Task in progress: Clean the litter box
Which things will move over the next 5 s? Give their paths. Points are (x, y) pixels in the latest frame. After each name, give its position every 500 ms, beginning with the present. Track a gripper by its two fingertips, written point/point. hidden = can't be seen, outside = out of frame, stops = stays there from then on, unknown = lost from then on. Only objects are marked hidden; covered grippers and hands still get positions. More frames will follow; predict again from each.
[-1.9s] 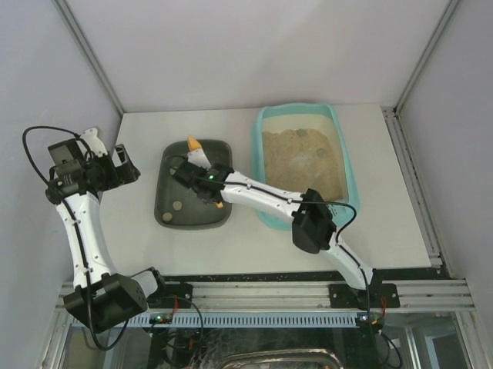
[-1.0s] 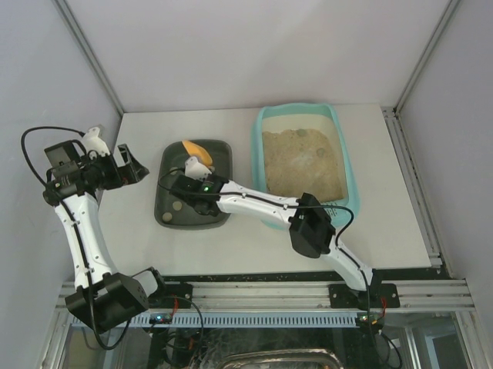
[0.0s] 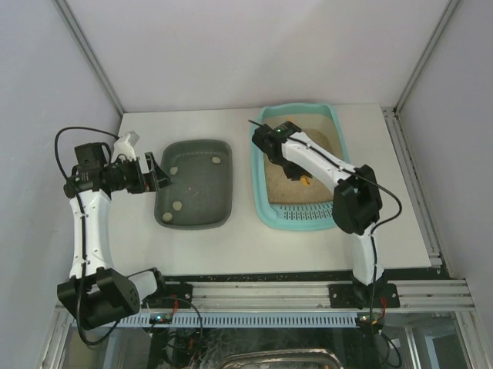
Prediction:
orange litter scoop: (296, 146) (297, 145) (299, 144) (300, 143) (305, 141) (298, 139) (298, 139) (300, 138) (300, 143) (299, 142) (296, 141)
robot's left gripper: (155, 183)/(174, 181) (153, 179)/(173, 178) (183, 108)/(202, 104) (227, 112)/(240, 103) (231, 108)/(243, 101) (221, 122)/(235, 115) (214, 129)/(228, 122) (214, 137)/(228, 130) (218, 134)/(230, 125) (246, 139)/(256, 128) (252, 138)/(262, 125)
robot's right gripper: (309, 177)/(313, 176) (297, 187)/(301, 186) (288, 182)/(292, 183) (302, 172)/(305, 172) (308, 171)/(311, 171) (295, 167)/(298, 167) (292, 174)/(294, 175) (290, 164)/(292, 164) (296, 169)/(299, 170) (297, 170)/(300, 171) (288, 167)/(291, 168)

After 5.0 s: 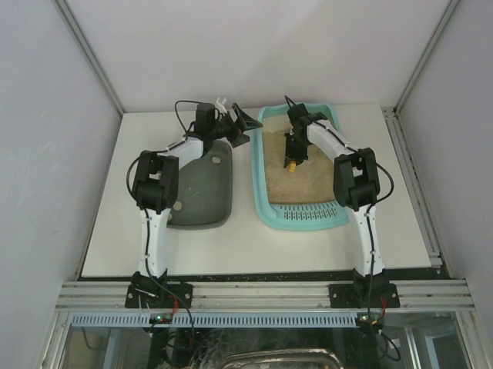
orange litter scoop: (296, 141) (292, 138) (285, 140) (282, 143) (286, 147) (292, 151) (294, 151) (297, 151) (299, 151) (296, 153) (301, 155)
robot's left gripper: (253, 138)/(262, 126) (252, 138)/(262, 126) (252, 139)/(262, 127) (251, 139)/(261, 128) (247, 144)/(258, 133) (226, 149)/(242, 149) (175, 189)/(196, 209) (161, 201)/(186, 213) (162, 202)/(187, 213) stops
robot's right gripper: (288, 167)/(291, 168) (279, 165)/(282, 165) (271, 168)/(273, 169) (267, 171)/(269, 172) (275, 180)/(277, 181) (285, 183)/(288, 183) (289, 185)/(291, 186) (282, 178)/(282, 178) (280, 179)/(280, 180) (285, 181)/(286, 182) (288, 182)/(288, 183)

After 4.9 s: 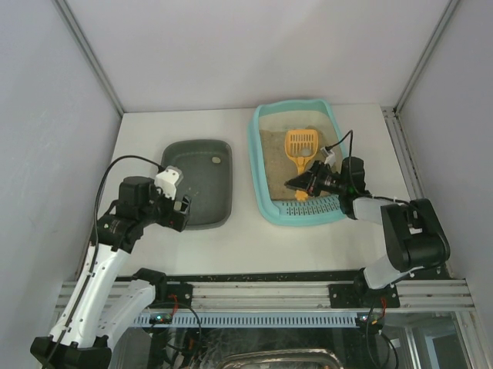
orange litter scoop: (301, 155) (302, 151) (257, 145) (211, 168) (197, 178) (253, 154) (298, 141) (302, 152) (311, 150) stops
grey litter clump: (306, 152) (299, 149) (253, 145) hidden hidden (201, 220) stops
robot's left gripper: (165, 203)/(190, 215) (166, 203)/(190, 215) (129, 194)/(159, 199) (101, 192)/(135, 192) (105, 196)/(138, 196) (125, 184)/(156, 188) (164, 197)/(187, 204) (176, 198)/(194, 207) stops
robot's right gripper: (287, 182)/(288, 183) (289, 178)/(290, 179) (251, 183)/(254, 183) (212, 200)/(215, 198) (225, 199)/(227, 197) (253, 189)/(256, 186) (311, 178)/(315, 177) (313, 187)/(317, 186) (326, 181)/(329, 179) (324, 180)/(327, 179) (311, 182)/(314, 182)

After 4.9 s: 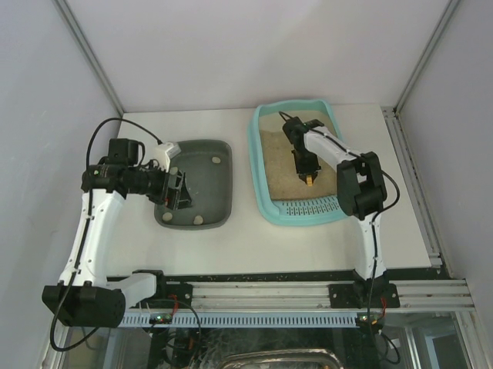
orange litter scoop: (310, 149) (314, 146) (307, 146) (292, 147) (287, 150) (292, 151) (300, 160) (316, 165) (321, 167) (327, 165) (287, 160)
grey litter clump: hidden hidden hidden hidden hidden hidden hidden (324, 162) (328, 162) (328, 160) (308, 156)
robot's left gripper: (175, 196)/(194, 204) (174, 196)/(193, 204) (172, 196)/(192, 203) (172, 196)/(192, 203) (172, 196)/(192, 203) (167, 198)/(189, 205) (159, 205)/(182, 214) stops
robot's right gripper: (311, 182)/(314, 182) (307, 177)/(310, 177) (298, 178)/(301, 178) (285, 180)/(287, 180) (277, 181)/(279, 182) (284, 175)/(287, 176) (285, 192)/(286, 193) (291, 195)/(291, 196) (305, 190)/(305, 191) (298, 195)/(298, 197) (285, 189)/(286, 190)

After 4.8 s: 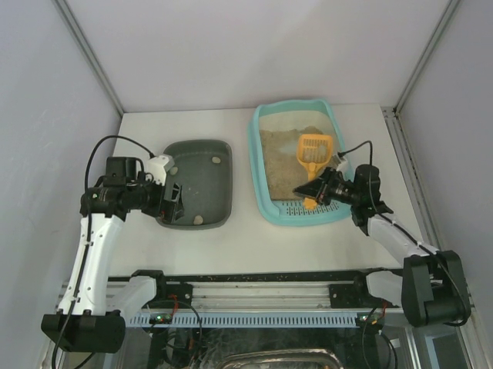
orange litter scoop: (313, 161) (257, 158) (211, 160) (200, 171) (240, 150) (287, 138) (304, 144) (290, 150) (290, 164) (288, 165) (278, 163)
grey litter clump: (308, 156) hidden hidden hidden (204, 213) stops
robot's left gripper: (161, 204)/(185, 212) (145, 201)/(171, 205) (104, 200)/(130, 189) (105, 201)/(132, 192) (111, 199)/(138, 192) (125, 187)/(154, 188) (129, 208)/(153, 207) (127, 160)/(153, 163) (122, 132)/(150, 135) (132, 141)/(158, 143) (129, 143)/(156, 145)
robot's right gripper: (295, 189)/(296, 191) (254, 186)/(257, 186) (217, 194)/(220, 192) (227, 193)/(230, 191) (244, 190)/(247, 188) (281, 181)/(285, 180) (283, 187)/(286, 187) (288, 174)/(291, 174) (286, 198)/(289, 199) (285, 196)/(288, 197) (266, 194)/(269, 194)

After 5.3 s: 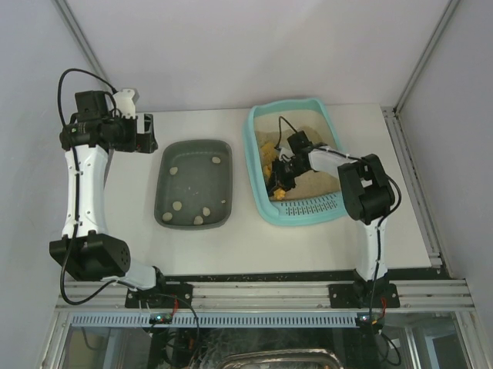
orange litter scoop: (272, 164) (295, 168) (292, 155) (292, 146) (296, 150) (302, 148) (309, 154) (315, 150) (315, 133) (310, 130) (300, 146)
robot's left gripper: (130, 143)/(157, 146) (133, 147)/(159, 150) (136, 148)/(163, 151) (141, 151)/(166, 155) (138, 152)/(164, 156) (149, 146)/(176, 156) (203, 136)/(226, 144) (215, 123)/(238, 133) (222, 113)/(248, 109) (246, 134)/(270, 126) (233, 142)/(254, 131)
robot's right gripper: (265, 196)/(268, 196) (283, 194)/(285, 195) (279, 182)/(280, 183) (278, 173)/(278, 174) (276, 173)/(278, 174) (292, 180)/(295, 181) (303, 188)/(307, 188) (314, 181)/(317, 181) (311, 161)/(314, 161) (314, 159)/(318, 159) (311, 177)/(315, 176)

